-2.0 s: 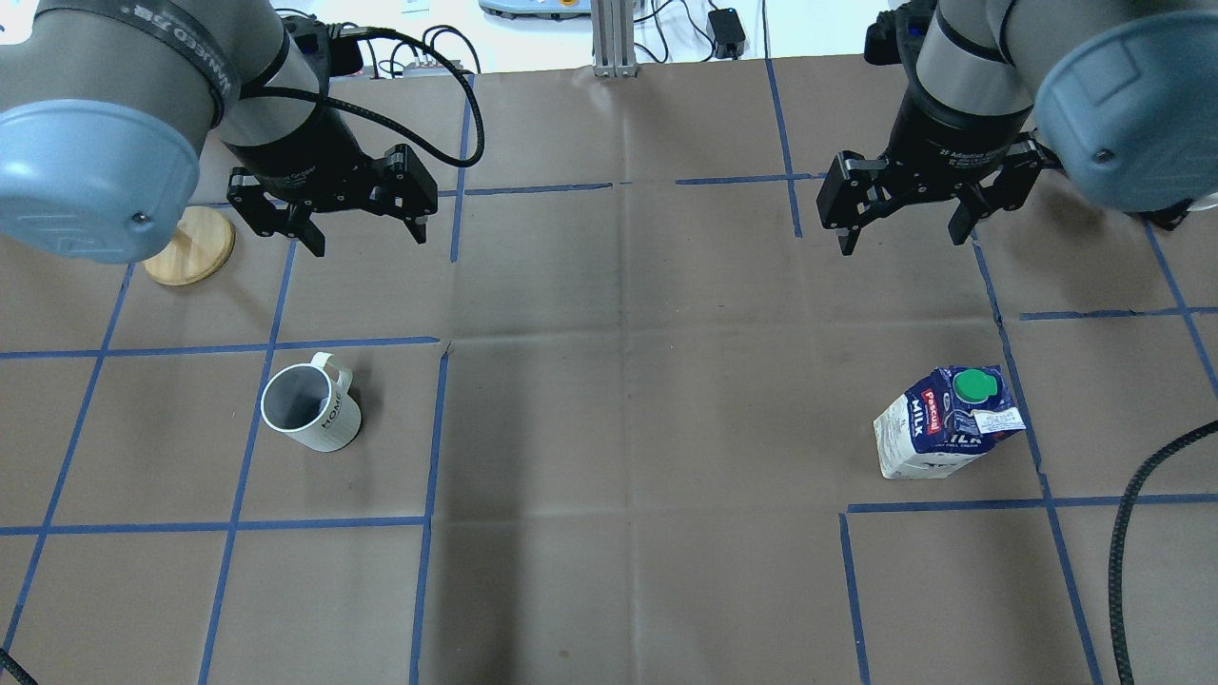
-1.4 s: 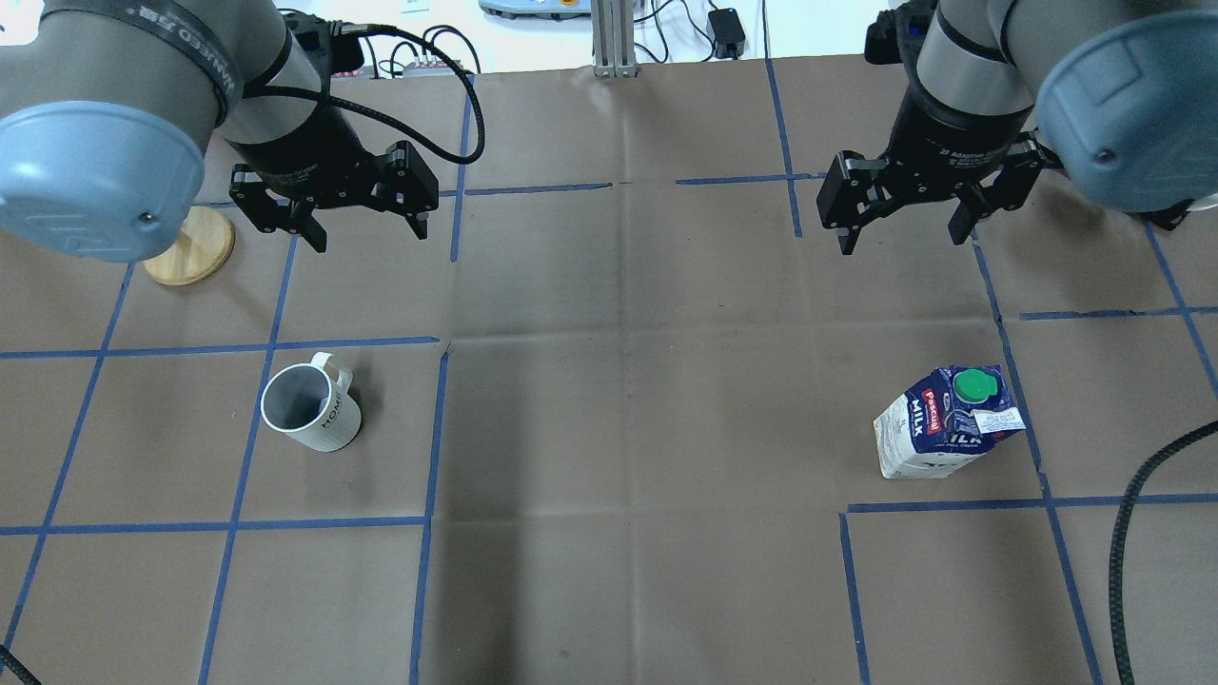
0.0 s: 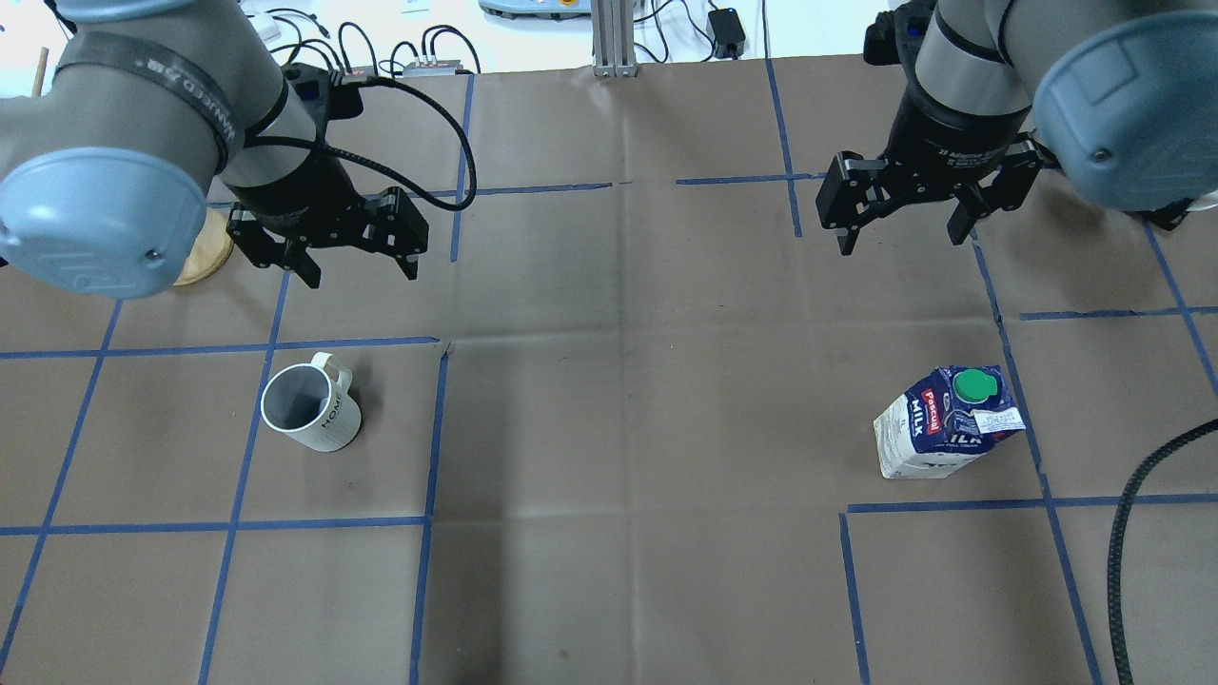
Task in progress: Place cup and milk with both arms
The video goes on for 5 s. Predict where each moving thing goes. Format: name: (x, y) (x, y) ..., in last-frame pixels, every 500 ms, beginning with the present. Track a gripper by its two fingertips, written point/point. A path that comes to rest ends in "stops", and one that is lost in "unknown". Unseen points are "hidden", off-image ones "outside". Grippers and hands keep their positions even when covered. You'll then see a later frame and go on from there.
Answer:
white mug: (312, 403) (312, 403) (312, 403) (312, 403) (312, 403) (312, 403) (312, 403) (308, 394) (344, 326) (426, 279) (514, 235)
robot's left gripper: (322, 276)/(411, 267) (262, 335)/(341, 332) (222, 369)/(299, 372) (212, 381)/(286, 382) (225, 387)/(293, 388) (238, 396)/(301, 397) (261, 403)/(291, 404) (278, 401)/(281, 401) (318, 323)/(321, 323) (414, 260)/(417, 260) (516, 212)/(519, 212)
robot's right gripper: (848, 245)/(950, 236) (848, 245)/(949, 236) (847, 246)/(948, 237) (844, 257)/(943, 248) (843, 250)/(942, 241) (842, 249)/(941, 240) (843, 249)/(942, 240) (843, 249)/(942, 240) (841, 266)/(938, 257) stops

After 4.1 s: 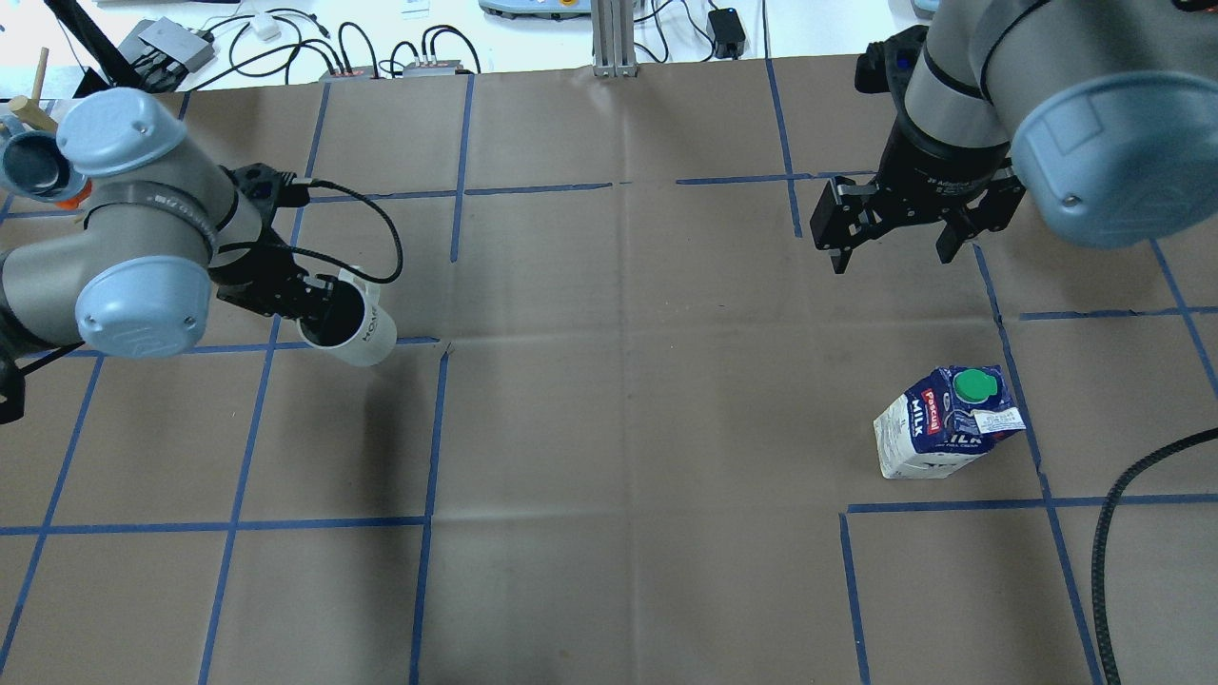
white mug: (348, 318) (437, 274) (525, 229) (598, 195) (605, 207) (611, 218) (611, 222) (603, 226) stops
robot's left gripper: (328, 313)/(331, 313) (426, 253)/(429, 253) (526, 208)/(529, 208) (565, 196)/(568, 195) (581, 204)/(584, 204) (578, 215)/(581, 215) (578, 219)/(581, 219) (570, 222)/(574, 222) (554, 219)/(582, 221) (525, 197)/(591, 202) (474, 183)/(553, 191)
robot's right gripper: (840, 270)/(937, 261) (840, 271)/(936, 261) (840, 268)/(936, 259) (840, 267)/(937, 258) (840, 267)/(937, 258) (840, 267)/(937, 258) (840, 267)/(937, 258) (846, 271)/(941, 259) (876, 269)/(972, 252) (939, 298)/(1037, 281) (953, 319)/(1053, 304)

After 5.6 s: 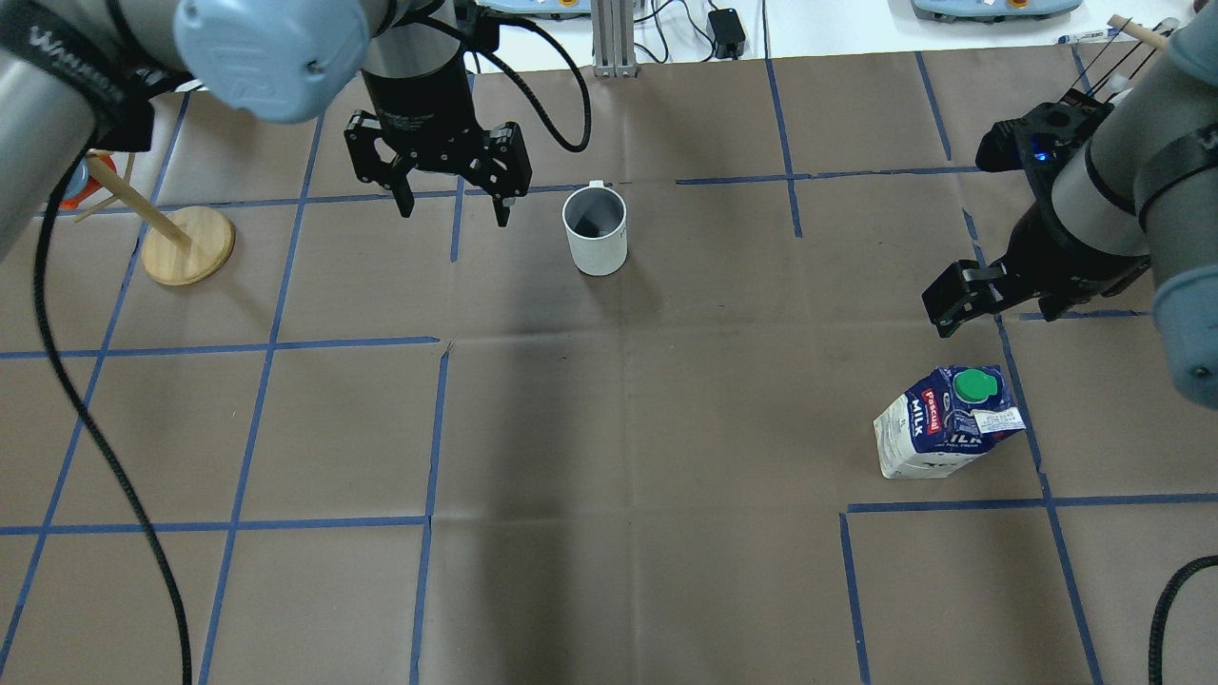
blue and white milk carton: (944, 422) (944, 422) (944, 422) (944, 422) (944, 422) (944, 422) (948, 415) (957, 398) (974, 314) (900, 210) (802, 174)
robot's left gripper: (374, 250)/(467, 257) (345, 270)/(443, 275) (335, 260)/(435, 265) (338, 260)/(436, 264) (339, 265)/(437, 269) (340, 288)/(436, 292) stops
robot's right gripper: (936, 326)/(1031, 312) (923, 327)/(1014, 315) (917, 348)/(1005, 338) (923, 363)/(1011, 355) (914, 394)/(1001, 395) (914, 397)/(997, 400) (930, 397)/(983, 398) (955, 369)/(994, 369) (975, 283)/(1021, 283) (887, 170)/(930, 167) (734, 127)/(772, 124)

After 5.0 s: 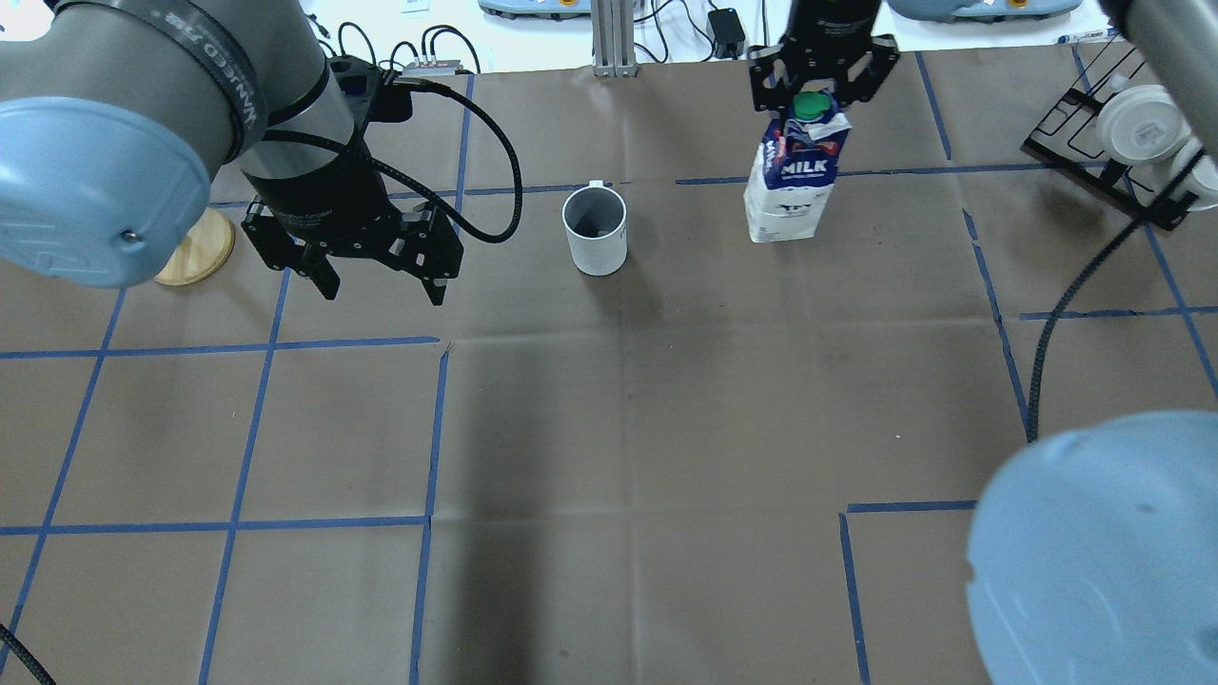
blue and white milk carton: (794, 171) (722, 189) (653, 206) stops
robot's right gripper: (726, 128)/(763, 126) (664, 148)/(699, 147) (640, 168)/(674, 168) (628, 162)/(688, 164) (633, 130)/(710, 132) (707, 132)/(792, 125) (819, 201)/(917, 200) (836, 254)/(936, 254) stops

